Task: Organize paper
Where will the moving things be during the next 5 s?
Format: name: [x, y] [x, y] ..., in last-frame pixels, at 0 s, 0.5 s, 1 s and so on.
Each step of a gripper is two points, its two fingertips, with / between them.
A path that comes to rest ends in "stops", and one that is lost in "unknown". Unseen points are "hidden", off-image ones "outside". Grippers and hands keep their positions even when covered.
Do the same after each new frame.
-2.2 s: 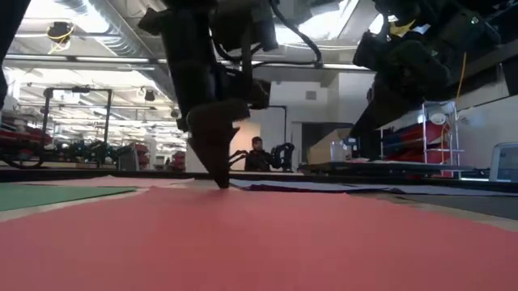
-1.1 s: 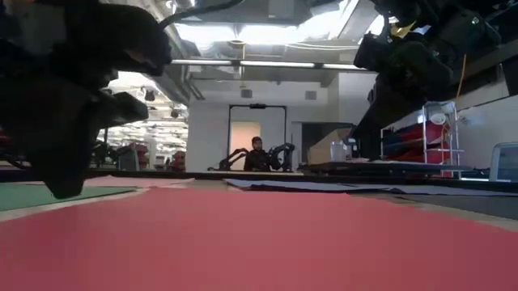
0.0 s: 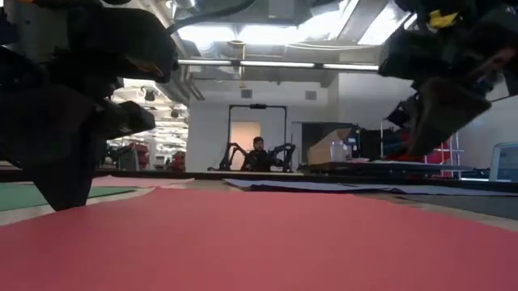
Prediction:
red paper sheet: [255, 234] [257, 234] [259, 234] [261, 234] [263, 234] stops
left gripper: [58, 211]/[81, 206] [63, 211]/[85, 206] [67, 211]/[89, 206] [72, 211]/[95, 206] [81, 211]/[103, 205] [90, 205]/[113, 201] [106, 181]/[125, 179] [148, 160]/[158, 159] [219, 167]/[224, 166] [207, 192]/[216, 192] [221, 154]/[226, 151]
right gripper: [407, 154]/[417, 157] [395, 179]/[404, 182] [384, 200]/[394, 203] [382, 200]/[392, 203] [380, 199]/[390, 203] [378, 199]/[388, 202] [372, 191]/[382, 194] [363, 178]/[372, 182] [359, 175]/[368, 179] [357, 175]/[366, 179] [329, 156]/[334, 160]

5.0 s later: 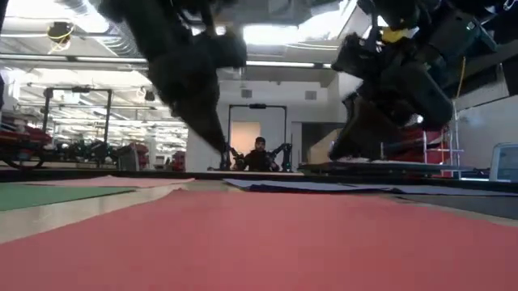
blue-purple paper sheet: [304, 187] [304, 187] [304, 186] [304, 183] [301, 177] [297, 170] [309, 164] [341, 154] [360, 148] [358, 159] [360, 168]
left gripper: [221, 154]/[226, 151] [188, 91]/[194, 88] [161, 82]/[168, 79] [150, 83]/[156, 80] [140, 79]/[146, 75] [128, 76]/[134, 72] [117, 89]/[124, 85] [106, 108]/[112, 104] [101, 109]/[109, 105] [101, 107]/[109, 103] [99, 105]/[107, 101]
right gripper: [329, 156]/[334, 160] [294, 162]/[298, 171] [278, 176]/[280, 186] [270, 175]/[272, 181] [274, 162]/[279, 164] [273, 148]/[280, 150] [299, 133]/[306, 135] [360, 109]/[367, 111] [394, 97]/[400, 99] [378, 122]/[385, 124] [374, 143]/[381, 145]

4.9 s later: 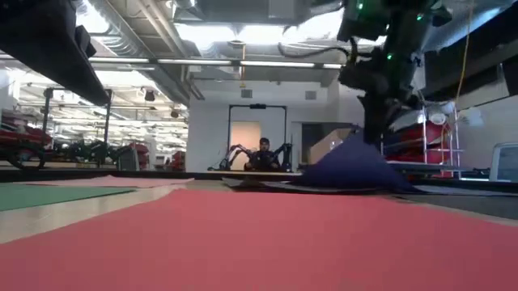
blue-purple paper sheet: [356, 168] [376, 169] [383, 173] [391, 176] [397, 180] [400, 181] [407, 182] [418, 189] stops
black paper sheet: [301, 187] [301, 187] [301, 187] [301, 187] [301, 187] [301, 187] [301, 187] [301, 187] [301, 187] [297, 187] [276, 186]
black paper sheet: [299, 189] [299, 189] [299, 189] [299, 189] [299, 189] [299, 189] [299, 189] [299, 189] [299, 189] [296, 189] [276, 187]
left gripper: [101, 106]/[109, 102] [89, 103]/[98, 99] [79, 105]/[88, 101] [70, 106]/[78, 102] [62, 107]/[71, 103] stops
right gripper: [365, 142]/[372, 144] [411, 147]/[417, 149] [404, 153]/[410, 155] [397, 159]/[404, 161] [392, 164]/[398, 166] [395, 166]/[401, 167] [406, 165]/[411, 166] [423, 177]/[429, 177] [390, 173]/[397, 173] [346, 169]/[354, 169] [312, 179]/[320, 180]

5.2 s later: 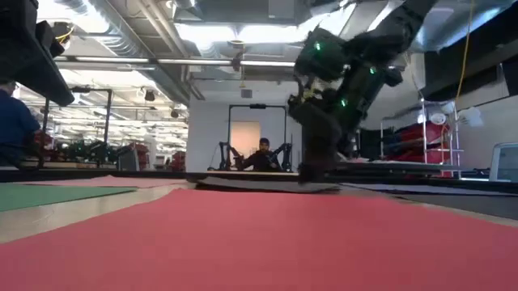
black paper sheet: [268, 185] [268, 185] [268, 185] [267, 184] [269, 176] [308, 155] [384, 151] [436, 180] [478, 204] stops
left gripper: [65, 106]/[74, 101] [64, 106]/[73, 102] [64, 107]/[72, 102] [64, 107]/[72, 102] [64, 107]/[72, 102] [64, 107]/[72, 102] [64, 107]/[72, 102] [65, 107]/[74, 102] [69, 107]/[77, 102] [78, 109]/[86, 104] [79, 109]/[87, 105]
right gripper: [299, 184]/[307, 184] [323, 160]/[331, 166] [332, 161]/[339, 168] [330, 177]/[336, 182] [331, 165]/[337, 168] [373, 111]/[380, 113] [431, 78]/[439, 81] outside outside outside outside

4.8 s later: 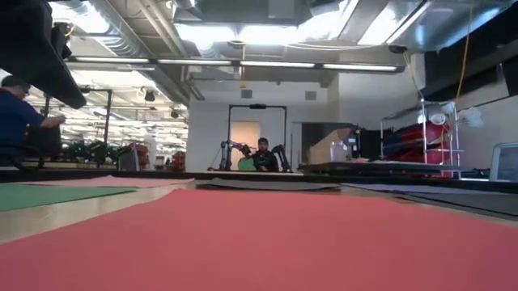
left gripper: [78, 109]/[86, 104] [82, 110]/[90, 105] [94, 110]/[101, 105] [105, 109]/[113, 104] [111, 109]/[118, 104] [114, 109]/[122, 104] [118, 108]/[126, 104] stops

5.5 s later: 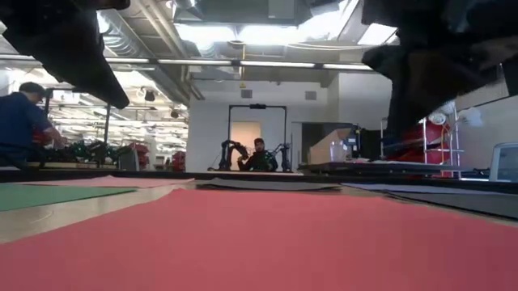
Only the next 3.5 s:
right gripper: [384, 143]/[393, 146] [387, 159]/[395, 161] [392, 177]/[400, 178] [397, 191]/[406, 192] [398, 192]/[406, 193] [397, 192]/[405, 193] [381, 181]/[389, 183] [382, 190]/[392, 192]

